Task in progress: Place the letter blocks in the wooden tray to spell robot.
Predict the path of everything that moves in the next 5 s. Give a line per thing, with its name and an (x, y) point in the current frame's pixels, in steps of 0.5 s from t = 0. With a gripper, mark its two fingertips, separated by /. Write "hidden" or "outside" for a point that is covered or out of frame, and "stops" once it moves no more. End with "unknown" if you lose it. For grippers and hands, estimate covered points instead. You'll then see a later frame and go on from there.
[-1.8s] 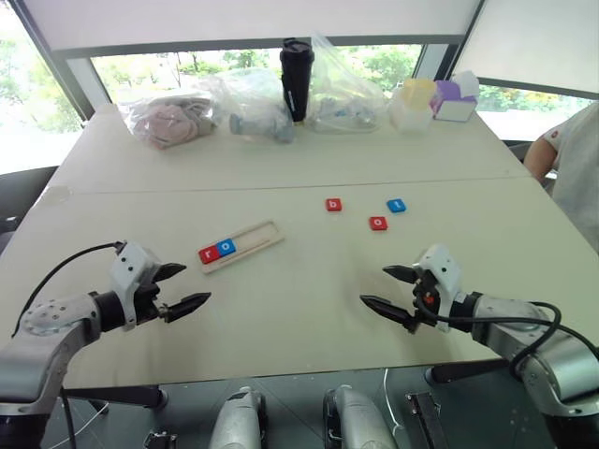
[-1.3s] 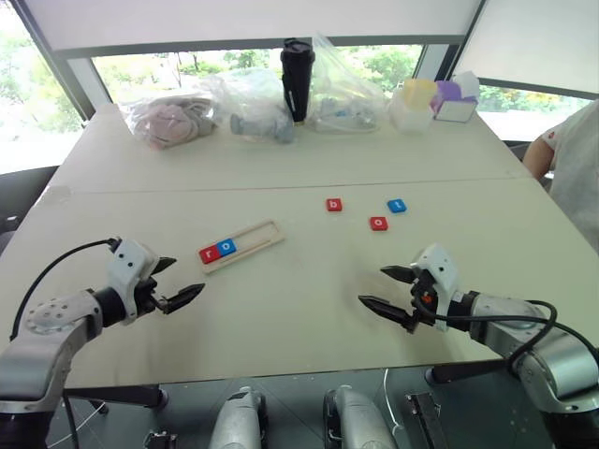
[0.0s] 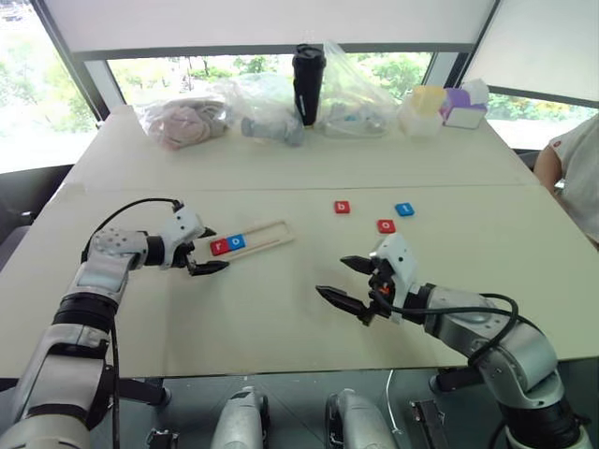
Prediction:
wooden tray: (251, 242) (254, 246) (277, 272) (297, 283) (302, 279) (299, 279) (296, 279) stops
red letter r block: (219, 247) (222, 251) (243, 271) (262, 279) (267, 274) (264, 274) (261, 274) (259, 275) stops
blue letter o block: (236, 242) (239, 245) (261, 269) (280, 279) (285, 274) (282, 274) (279, 274) (278, 275) stops
red letter b block: (342, 208) (342, 208) (342, 208) (342, 208) (340, 207) (337, 206) (333, 204) (331, 204) (331, 204) (347, 204) (371, 224)
blue letter t block: (403, 210) (403, 210) (403, 210) (403, 210) (402, 209) (401, 209) hidden (395, 205) (393, 204) (389, 204) hidden
left gripper: (216, 233)/(230, 264) (224, 243)/(232, 266) (247, 262)/(249, 290) (267, 270)/(266, 299) (268, 260)/(268, 293) (249, 240)/(253, 278) (225, 230)/(238, 266) (218, 239)/(235, 274) (218, 236)/(238, 270) (223, 235)/(243, 269) (231, 237)/(248, 273)
right gripper: (340, 259)/(315, 287) (348, 255)/(322, 283) (374, 265)/(349, 292) (385, 275)/(360, 303) (382, 277)/(357, 306) (368, 246)/(341, 270) (349, 199)/(322, 213) (343, 198)/(320, 209) (338, 198)/(317, 206) (352, 200)/(338, 207) (377, 218)/(358, 225)

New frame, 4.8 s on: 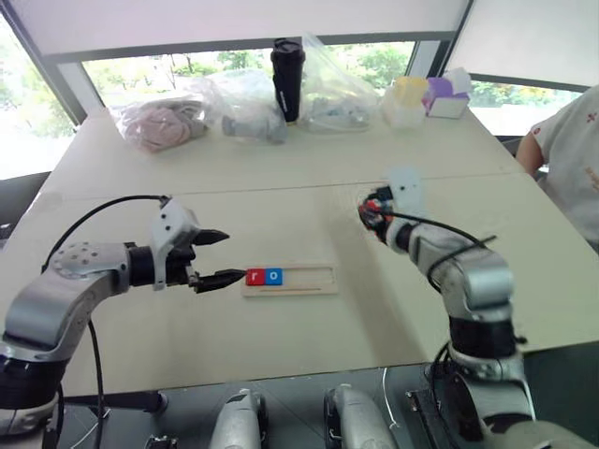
red letter b block: (371, 207) (373, 250) (367, 288) (365, 287) (365, 287) (364, 291) (353, 255) (304, 269) (297, 272) stops
left gripper: (230, 237)/(247, 272) (233, 237)/(249, 273) (236, 241)/(250, 276) (230, 245)/(244, 282) (229, 251)/(239, 290) (228, 250)/(238, 290) (227, 252)/(238, 292) (232, 256)/(239, 297) (233, 261)/(243, 301) (234, 257)/(245, 298) (238, 249)/(249, 289)
right gripper: (375, 200)/(360, 209) (380, 244)/(355, 251) (378, 281)/(351, 302) (386, 272)/(371, 311) (370, 267)/(367, 307) (362, 279)/(364, 304) (354, 246)/(351, 268) (304, 260)/(302, 280) (298, 262)/(297, 282) (304, 256)/(300, 276) (345, 233)/(329, 247)

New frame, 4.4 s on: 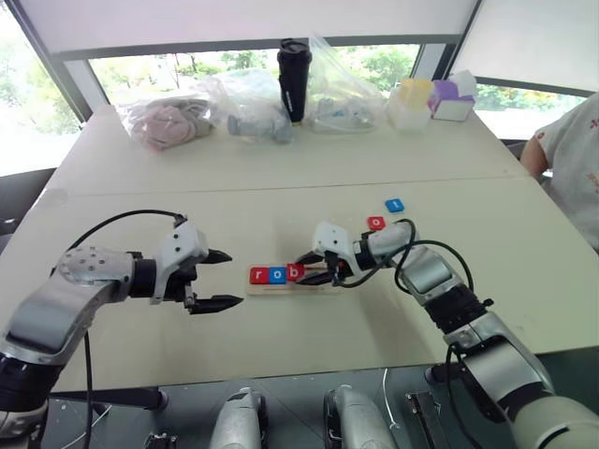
red letter o block: (377, 224) (376, 224) (375, 224) (374, 224) (374, 224) (381, 226) (389, 248) (393, 273) (394, 278) stops
left gripper: (233, 259)/(244, 299) (237, 251)/(249, 290) (241, 243)/(253, 281) (243, 242)/(255, 281) (239, 245)/(251, 283) (235, 246)/(249, 285) stops
right gripper: (296, 261)/(295, 282) (337, 238)/(323, 253) (378, 215)/(351, 224) (393, 218)/(363, 222) (384, 219)/(363, 224) (385, 222)/(370, 230) (394, 244)/(377, 252) (399, 269)/(381, 275) (424, 236)/(390, 258) (436, 248)/(416, 282) (411, 252)/(399, 289)

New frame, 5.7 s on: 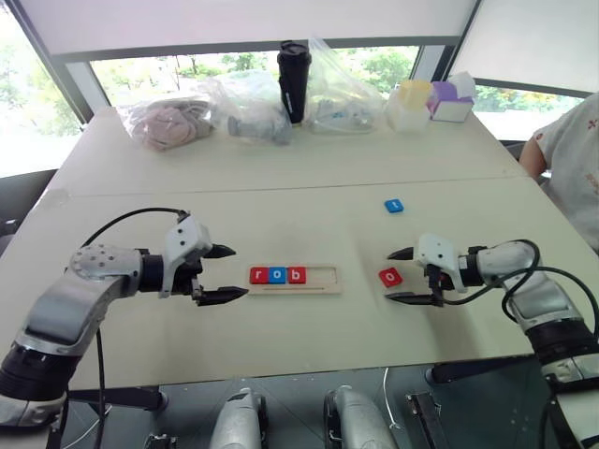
red letter o block: (390, 277) (394, 281) (373, 265) (346, 251) (320, 267) (315, 274) (316, 278) (316, 278) (316, 278) (316, 277) (314, 271)
right gripper: (387, 257)/(384, 296) (385, 271)/(390, 292) (363, 256)/(365, 274) (335, 242)/(333, 259) (309, 258)/(308, 275) (306, 263)/(305, 282) (307, 252)/(306, 289) (313, 242)/(311, 279) (317, 263)/(314, 295) (317, 268)/(314, 287) (318, 262)/(314, 282)

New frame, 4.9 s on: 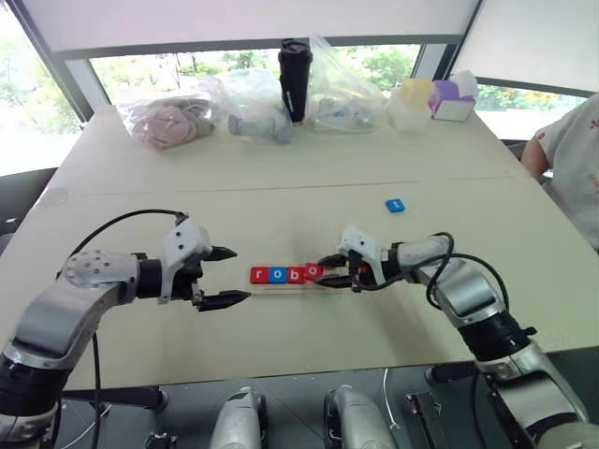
blue letter t block: (395, 205) (395, 205) (395, 205) (395, 205) hidden (395, 205) (395, 205) (399, 203) (398, 233) (386, 274) (384, 283)
left gripper: (238, 254)/(252, 294) (238, 254)/(253, 294) (238, 254)/(253, 293) (239, 254)/(254, 293) (241, 254)/(255, 292) (246, 244)/(259, 284) (244, 249)/(257, 288) (245, 249)/(258, 288) (247, 249)/(259, 289) stops
right gripper: (317, 262)/(314, 282) (320, 262)/(317, 282) (316, 258)/(315, 289) (312, 245)/(310, 286) (359, 178)/(336, 210) (401, 194)/(372, 199) (404, 197)/(376, 204) (404, 198)/(388, 203) (407, 225)/(383, 230) (398, 264)/(364, 267) (424, 255)/(396, 286)

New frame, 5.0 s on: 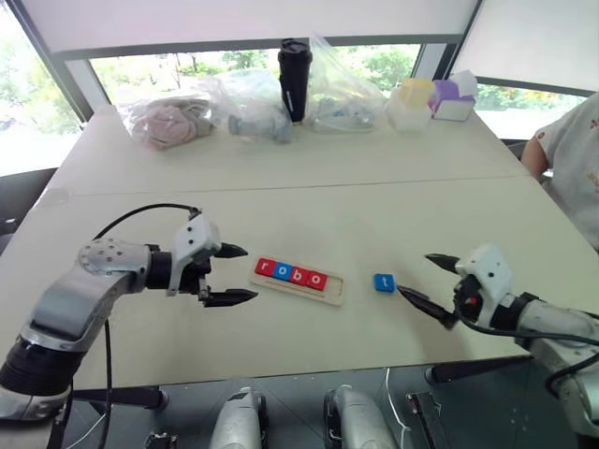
blue letter t block: (384, 283) (384, 283) (384, 283) (380, 277) (361, 276) (336, 282) stops
left gripper: (249, 254)/(259, 294) (260, 239)/(268, 282) (265, 252)/(269, 299) (261, 259)/(265, 306) (259, 257)/(262, 304) (260, 257)/(264, 305) (258, 258)/(264, 305) (258, 256)/(264, 302) (259, 253)/(266, 297) (252, 248)/(261, 291) (245, 243)/(256, 284)
right gripper: (424, 255)/(396, 286) (408, 267)/(390, 300) (389, 263)/(379, 299) (382, 266)/(376, 288) (362, 266)/(356, 286) (337, 271)/(331, 292) (338, 272)/(332, 293) (332, 266)/(326, 305) (334, 266)/(327, 305) (345, 249)/(333, 287) (357, 231)/(340, 267)

